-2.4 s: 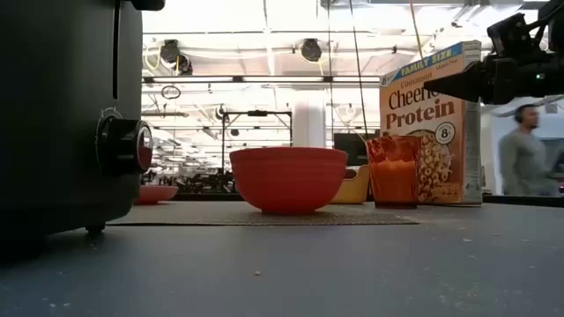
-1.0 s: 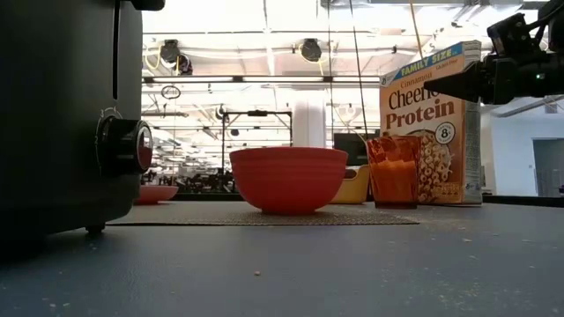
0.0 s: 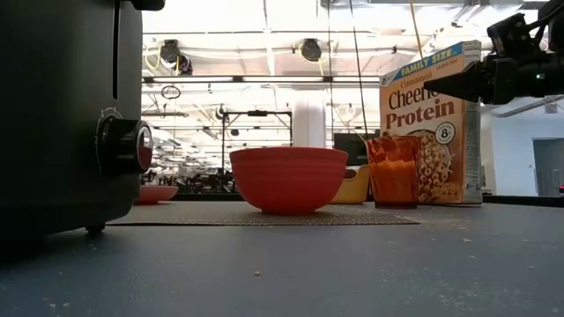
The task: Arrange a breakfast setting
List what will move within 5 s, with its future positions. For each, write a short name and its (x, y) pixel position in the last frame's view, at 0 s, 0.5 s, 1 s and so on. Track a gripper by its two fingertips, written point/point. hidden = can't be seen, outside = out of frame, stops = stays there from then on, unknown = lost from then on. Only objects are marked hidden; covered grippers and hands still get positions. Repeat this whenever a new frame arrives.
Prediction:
robot's left gripper: (156, 48)/(144, 17) (154, 50)/(148, 20) (154, 50)/(148, 21) (146, 25)/outside (171, 14)/outside (190, 20)/(205, 9) (144, 119)/(155, 113) (141, 156)/(145, 161) (145, 183)/(148, 188) stops

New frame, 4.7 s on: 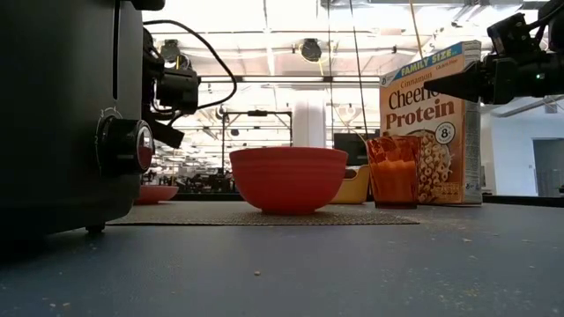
red plate: (139, 194) (142, 192) (126, 192) (143, 187) (145, 188) (145, 197) stops
robot's left gripper: (144, 190)/(144, 191) (141, 184)/(141, 184) (122, 180)/(122, 180) (146, 168)/(146, 168) (139, 169)/(137, 165) (149, 167)/(146, 159) (157, 143)/(154, 132) (159, 143)/(157, 133) (167, 140)/(166, 129) (180, 132)/(180, 119) (180, 131)/(180, 119)
robot's right gripper: (428, 93)/(428, 93) (428, 93)/(428, 93) (428, 93)/(428, 93) (428, 93)/(428, 93) (428, 93)/(428, 93) (428, 93)/(428, 93) (430, 86)/(428, 92) (440, 67)/(430, 90) (455, 2)/(439, 29) outside outside/(456, 10)

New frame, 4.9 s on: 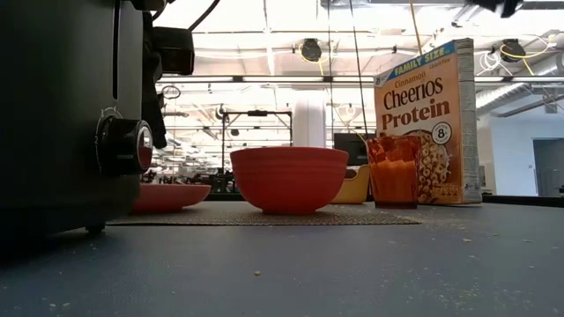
Cheerios cereal box: (427, 128) (427, 128) (427, 128) (427, 128) (427, 128) (426, 128) (426, 127) (426, 127) (425, 127) (421, 125) (416, 122)
robot's left gripper: (180, 131)/(180, 119) (184, 133)/(185, 121) (184, 133)/(185, 121) (184, 133)/(185, 121) (185, 133)/(185, 121) (185, 133)/(185, 121) (185, 132)/(186, 120) (196, 124)/(197, 111) (209, 118)/(210, 105) (221, 107)/(222, 92) (221, 107)/(222, 93)
robot's right gripper: outside (449, 10)/(455, 17) (448, 13)/(456, 19) (448, 22)/(459, 25) (442, 56)/(458, 54) (442, 92)/(458, 84) (441, 131)/(458, 122) (442, 135)/(459, 126) (441, 134)/(459, 127) (444, 130)/(454, 126) (441, 112)/(445, 111)

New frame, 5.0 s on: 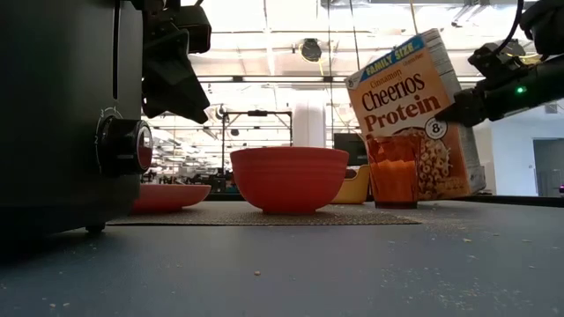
Cheerios cereal box: (416, 122) (418, 100) (416, 66) (408, 36) (399, 8) (394, 0) (384, 0) (379, 0) (371, 0) (354, 0) (333, 0)
robot's left gripper: (221, 107)/(222, 93) (221, 107)/(222, 92) (254, 78)/(256, 64) (273, 60)/(277, 48) (284, 30)/(288, 18) (282, 27)/(287, 16) (282, 28)/(287, 16) (281, 29)/(288, 15) (279, 35)/(291, 8) (290, 37)/(305, 1) (291, 12)/outside
robot's right gripper: (441, 112)/(445, 111) (440, 89)/(440, 89) (446, 61)/(446, 61) (442, 29)/(442, 29) (442, 10)/(442, 10) outside outside outside outside outside outside

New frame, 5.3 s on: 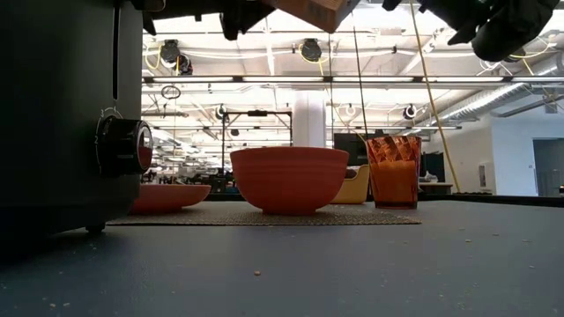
Cheerios cereal box: (321, 0) (319, 0) (317, 0) (316, 0) (293, 0) (271, 0) (251, 5) (234, 17) (220, 33) (211, 38) (204, 52)
robot's left gripper: outside outside outside outside outside outside (199, 15)/outside (171, 39)/(166, 19) (147, 52)/(140, 29) (141, 58)/(135, 34) (141, 50)/(134, 28)
robot's right gripper: outside outside outside outside outside outside (407, 2)/(406, 20) stops

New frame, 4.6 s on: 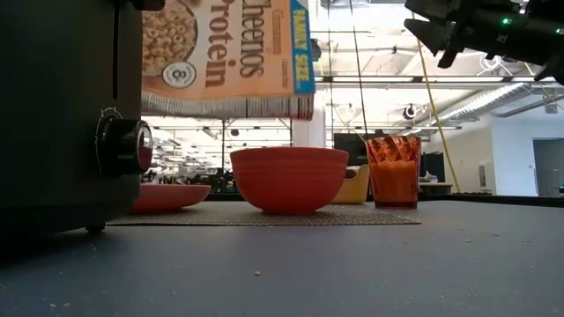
Cheerios cereal box: (210, 39) (205, 52) (206, 50) (207, 49) (218, 41) (218, 43) (212, 48) (206, 53) stops
robot's left gripper: (141, 53)/(135, 29) (146, 45)/(139, 24) (146, 36)/(140, 17) (145, 37)/(139, 17) (153, 34)/(148, 14) (153, 34)/(147, 13) (147, 38)/(142, 18) stops

